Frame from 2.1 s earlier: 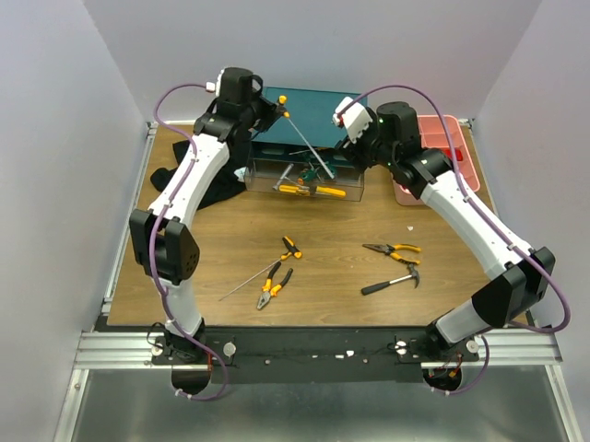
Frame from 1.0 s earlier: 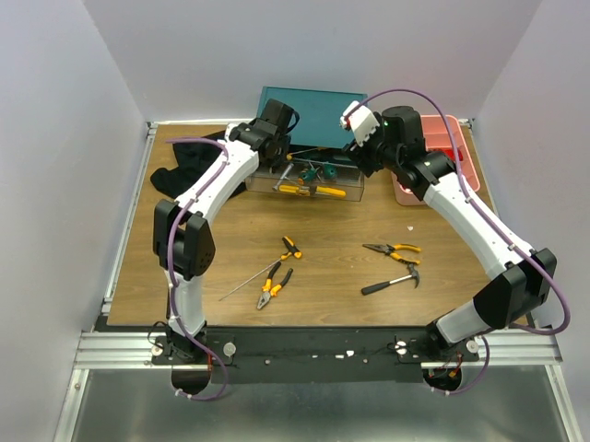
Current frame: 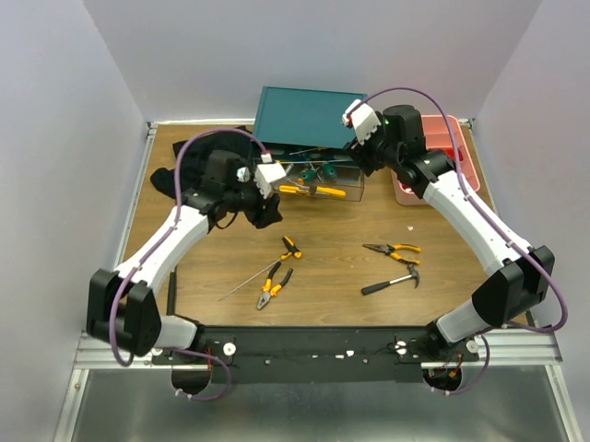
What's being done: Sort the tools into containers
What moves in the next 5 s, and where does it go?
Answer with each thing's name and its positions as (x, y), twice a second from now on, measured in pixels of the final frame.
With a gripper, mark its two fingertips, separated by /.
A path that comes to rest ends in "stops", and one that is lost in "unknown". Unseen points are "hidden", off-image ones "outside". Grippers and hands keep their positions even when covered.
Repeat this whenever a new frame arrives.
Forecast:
yellow-black T-handle wrench: (305, 164) (305, 164) (305, 164) (305, 164) (305, 164) (305, 164) (305, 164) (305, 164) (305, 164) (305, 164) (307, 152)
yellow-black T-handle wrench: (264, 267) (264, 267) (263, 267) (262, 265) (277, 187) (299, 140) (309, 165) (302, 181) (303, 183) (303, 183) (304, 168)
clear drawer with screwdrivers: (305, 176) (305, 176) (305, 176) (305, 176) (305, 176) (305, 176) (305, 176) (305, 176) (305, 176) (305, 176) (307, 159)
robot's left gripper: (275, 204)/(283, 218) (288, 233)/(294, 242) (282, 249)/(288, 257) (291, 252)/(291, 252) (293, 182)/(293, 182) (325, 113)/(325, 113) (332, 160)/(332, 160) (328, 162)/(329, 168) (294, 103)/(310, 122) (230, 127)/(230, 127) (240, 151)/(240, 151)
robot's right gripper: (358, 157)/(375, 139) (361, 161)/(378, 143) (366, 162)/(383, 144) (364, 163)/(381, 145) (368, 157)/(386, 140) (374, 153)/(392, 136) (386, 151)/(405, 135) (386, 151)/(405, 135) (362, 171)/(368, 161) (331, 197)/(331, 197) (327, 172)/(327, 172)

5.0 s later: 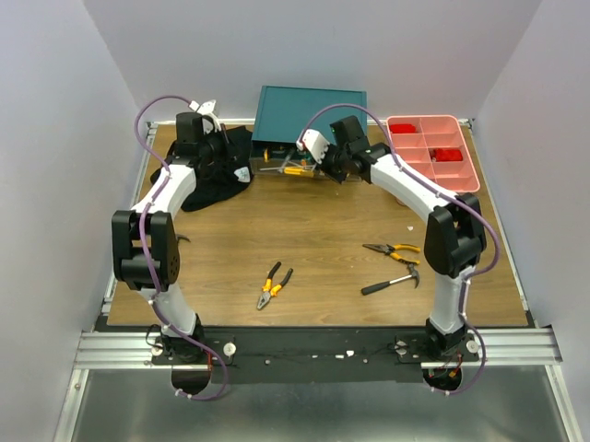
clear drawer with screwdrivers: (307, 159) (309, 145) stops
clear drawer with brass pull: hidden (308, 159) (308, 159) (308, 159) (308, 158) (307, 174) stops
yellow-black combination pliers: (274, 285) (274, 285) (274, 285) (274, 285) (274, 285) (274, 285) (274, 285) (274, 285) (277, 285) (304, 216) (312, 179)
robot's left gripper: (240, 151)/(240, 151) (241, 165)/(242, 165) (234, 167)/(242, 166) (233, 183)/(241, 183) (234, 187)/(242, 187) (235, 188)/(242, 188) (241, 215)/(250, 214) (265, 254)/(275, 257) (274, 274)/(274, 274) (309, 183)/(309, 183) (319, 149)/(319, 149)
robot's right gripper: (327, 172)/(327, 172) (320, 159)/(324, 152) (309, 195)/(312, 175) (305, 188)/(310, 169) (300, 184)/(304, 167) (308, 202)/(309, 187) (311, 222)/(312, 206) (348, 175)/(360, 154) (384, 181)/(401, 164) (390, 189)/(407, 173) (398, 189)/(415, 173)

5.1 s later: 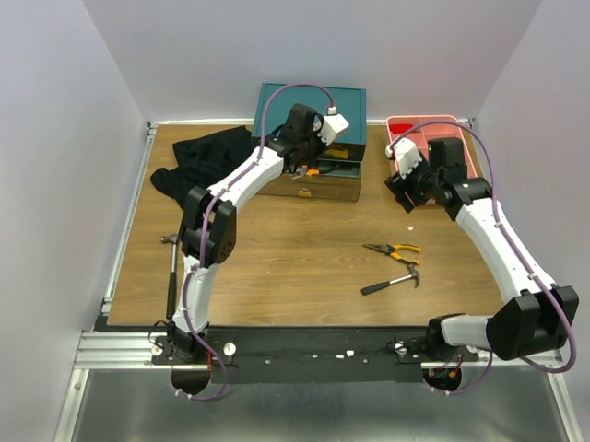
clear drawer with brass pull: (307, 179) (307, 179) (307, 179) (307, 179) (307, 179) (307, 179) (307, 179) (308, 176) (311, 166) (313, 158) (313, 158)
yellow needle-nose pliers: (394, 252) (394, 252) (394, 252) (370, 187) (343, 163) (327, 175) (333, 179) (333, 179) hidden hidden hidden
robot's left gripper: (317, 155)/(317, 155) (315, 131)/(331, 149) (301, 143)/(318, 160) (254, 128)/(276, 135) (230, 141)/(253, 144) (228, 145)/(252, 148) (280, 188)/(280, 188) (296, 188)/(296, 188) (302, 168)/(302, 168) (301, 168)/(311, 171) (271, 190)/(285, 195)
robot's right gripper: (397, 198)/(413, 182) (394, 238)/(401, 223) (407, 251)/(410, 237) (399, 193)/(399, 193) (345, 148)/(345, 148) (344, 165)/(344, 153) (353, 142)/(357, 135) (390, 151)/(392, 149) (394, 153)/(397, 152) (388, 185)/(400, 169) (404, 271)/(400, 252)

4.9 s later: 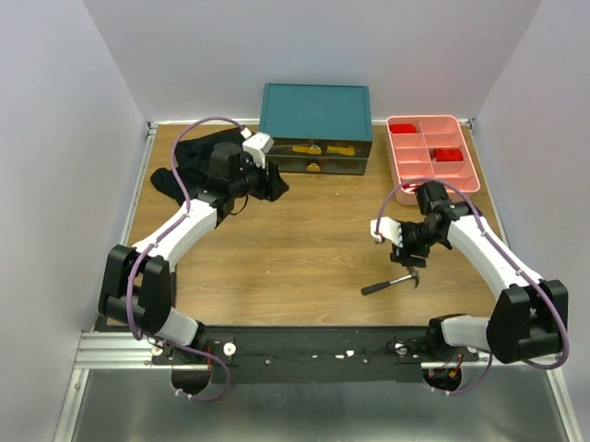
small claw hammer: (392, 281) (390, 278) (377, 240) (350, 133) (334, 116) (327, 109) stops
large claw hammer: (173, 274) (173, 274) (173, 274) (173, 274) (173, 274) (173, 274) (173, 274) (173, 274) (177, 252) (219, 155) (279, 95)
robot's left gripper: (276, 181)/(289, 187) (264, 188)/(278, 195) (256, 185)/(271, 191) (249, 186)/(264, 191) (236, 194)/(252, 198) (218, 185)/(238, 189) (174, 237)/(194, 239) (171, 251)/(182, 252) (184, 239)/(184, 239) (233, 116)/(233, 116) (299, 70)/(299, 70)
robot's right gripper: (402, 264)/(401, 244) (406, 281)/(400, 264) (394, 246)/(394, 246) (359, 131)/(359, 131) (339, 108)/(339, 107) (339, 92)/(352, 69) (352, 134)/(371, 113) (348, 156)/(366, 137) (351, 156)/(369, 136) (365, 161)/(384, 141) (386, 162)/(407, 145)

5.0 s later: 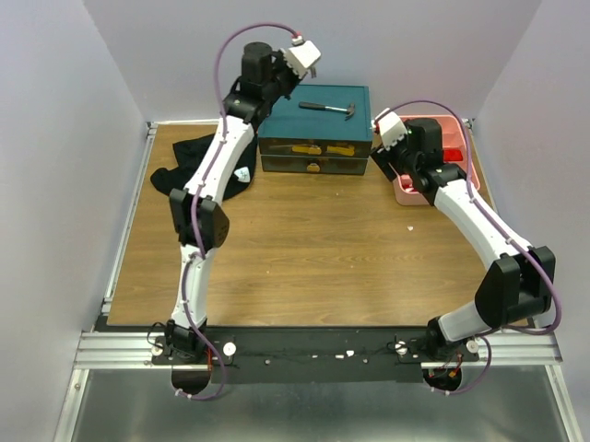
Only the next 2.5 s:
large claw hammer: (279, 95) (312, 113) (316, 118) (318, 122) stops
robot's left gripper: (299, 70)/(299, 70) (335, 98)/(335, 98) (339, 107)/(340, 110) (342, 113)/(347, 124) (340, 103)/(352, 123) (294, 125)/(318, 144)
robot's right gripper: (386, 162)/(407, 145) (403, 166)/(426, 152) (405, 166)/(428, 153) (406, 168)/(430, 154) (407, 167)/(432, 153) (399, 166)/(428, 154)

